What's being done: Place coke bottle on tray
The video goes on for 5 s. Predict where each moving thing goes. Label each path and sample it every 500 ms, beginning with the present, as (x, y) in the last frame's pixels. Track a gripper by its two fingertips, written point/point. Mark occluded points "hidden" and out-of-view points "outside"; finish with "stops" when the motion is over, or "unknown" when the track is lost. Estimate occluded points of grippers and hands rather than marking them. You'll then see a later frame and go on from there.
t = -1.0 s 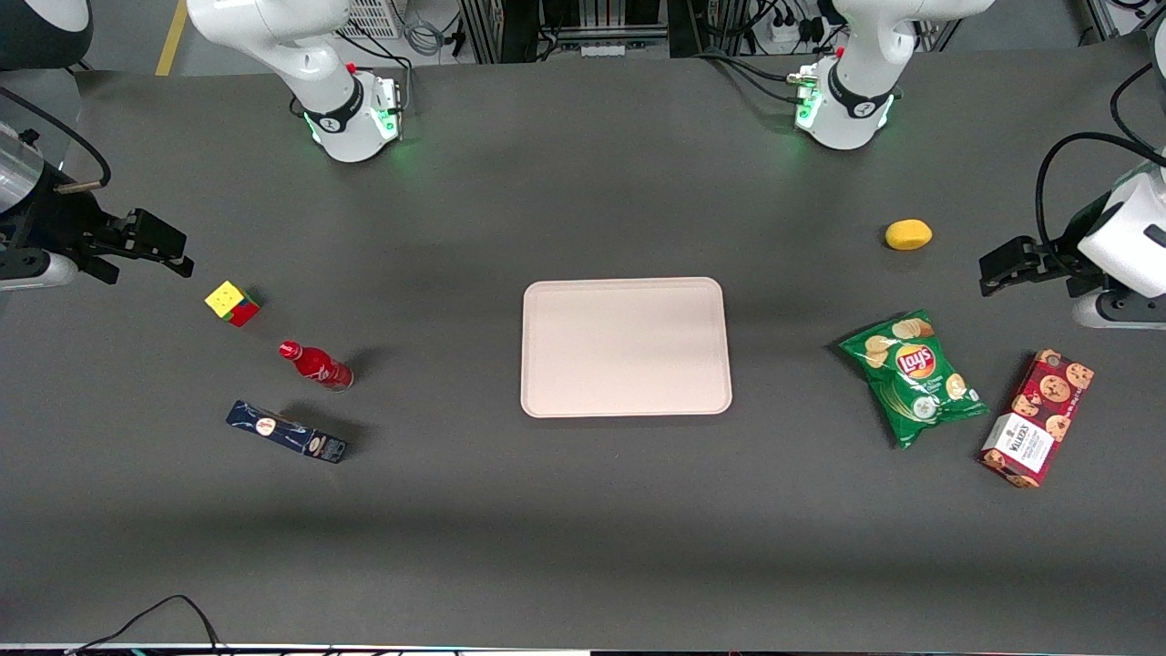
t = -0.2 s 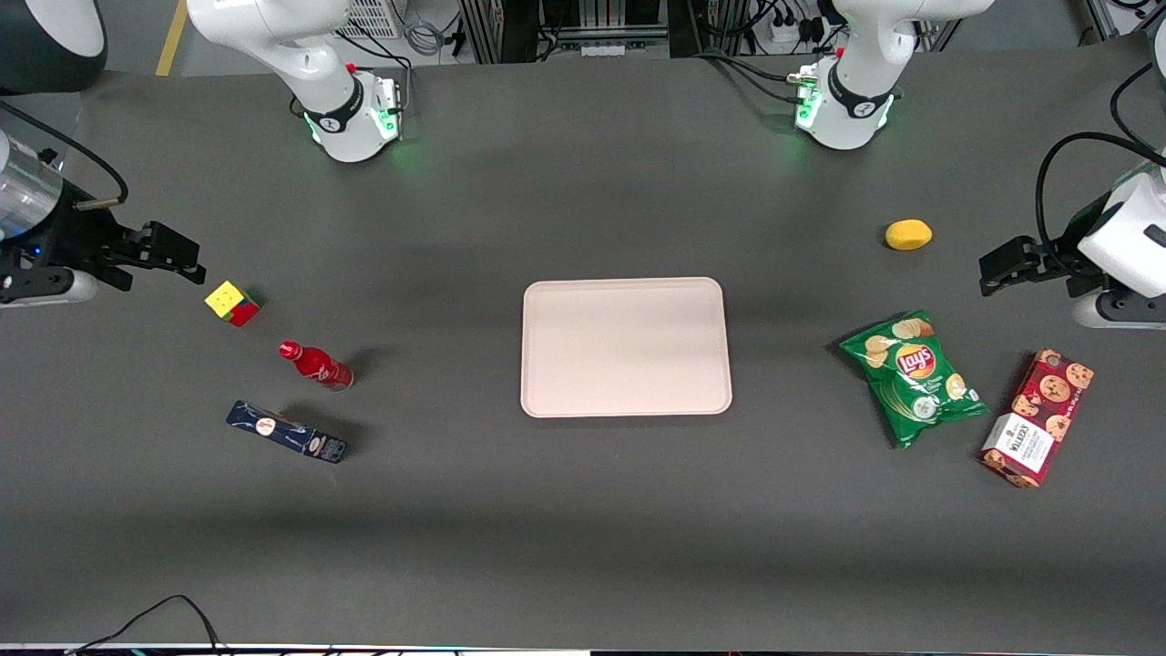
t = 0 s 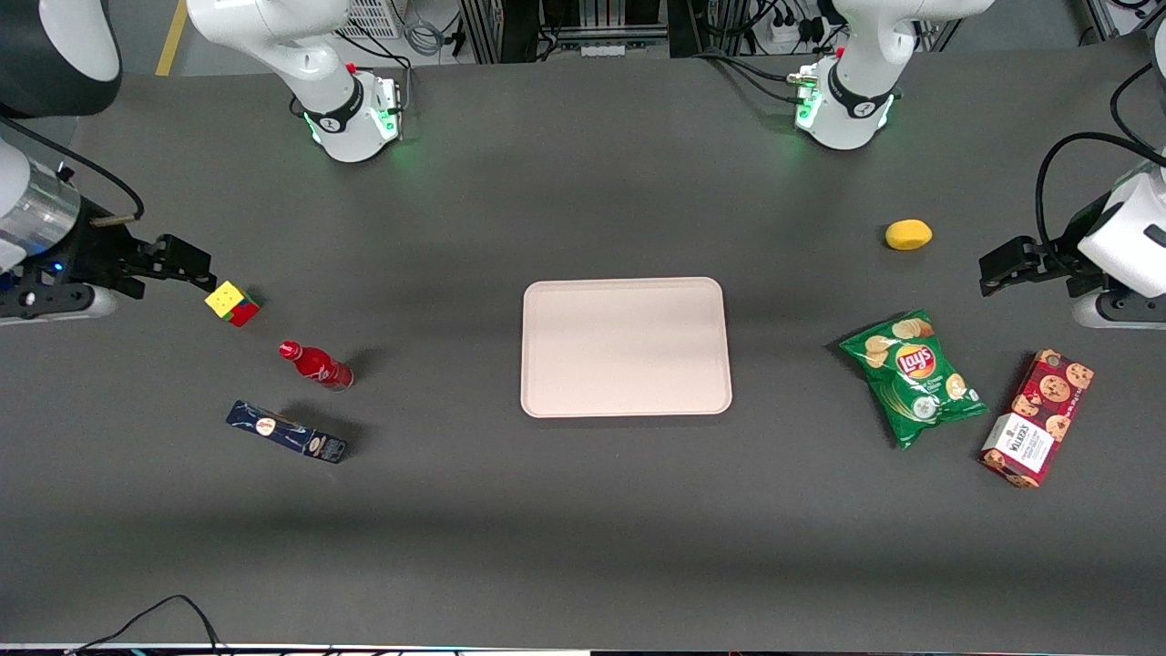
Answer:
red coke bottle: (317, 366) (317, 366) (317, 366) (317, 366) (317, 366) (317, 366) (307, 359) (286, 340) (356, 315) (477, 311) (547, 332)
gripper: (147, 294)/(213, 288) (202, 347)/(263, 342) (243, 363)/(298, 357) (264, 360)/(316, 354) (271, 357)/(316, 353) (289, 357)/(306, 355) (275, 349)/(294, 347) (245, 325)/(267, 323) (317, 292)/(340, 291) (451, 286)/(474, 286) (528, 311)/(548, 313)

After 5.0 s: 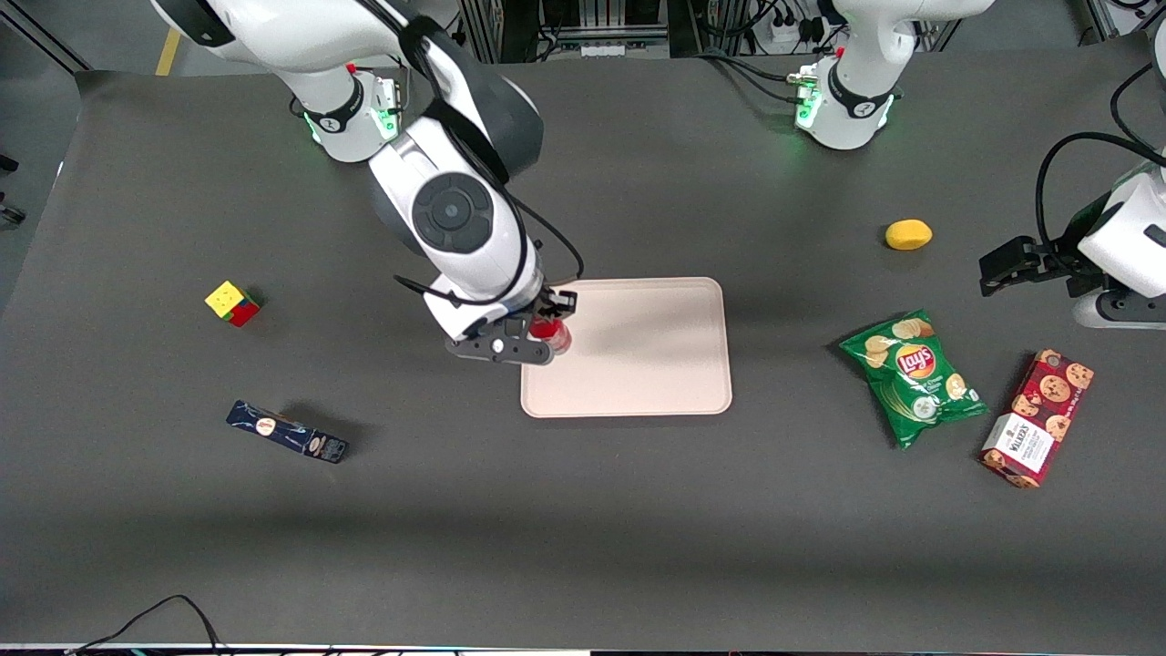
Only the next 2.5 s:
gripper: (529, 313)/(550, 315) (536, 330)/(555, 332) (535, 336)/(553, 339) (532, 338)/(560, 343) (510, 339)/(564, 349) (372, 352)/(434, 353)

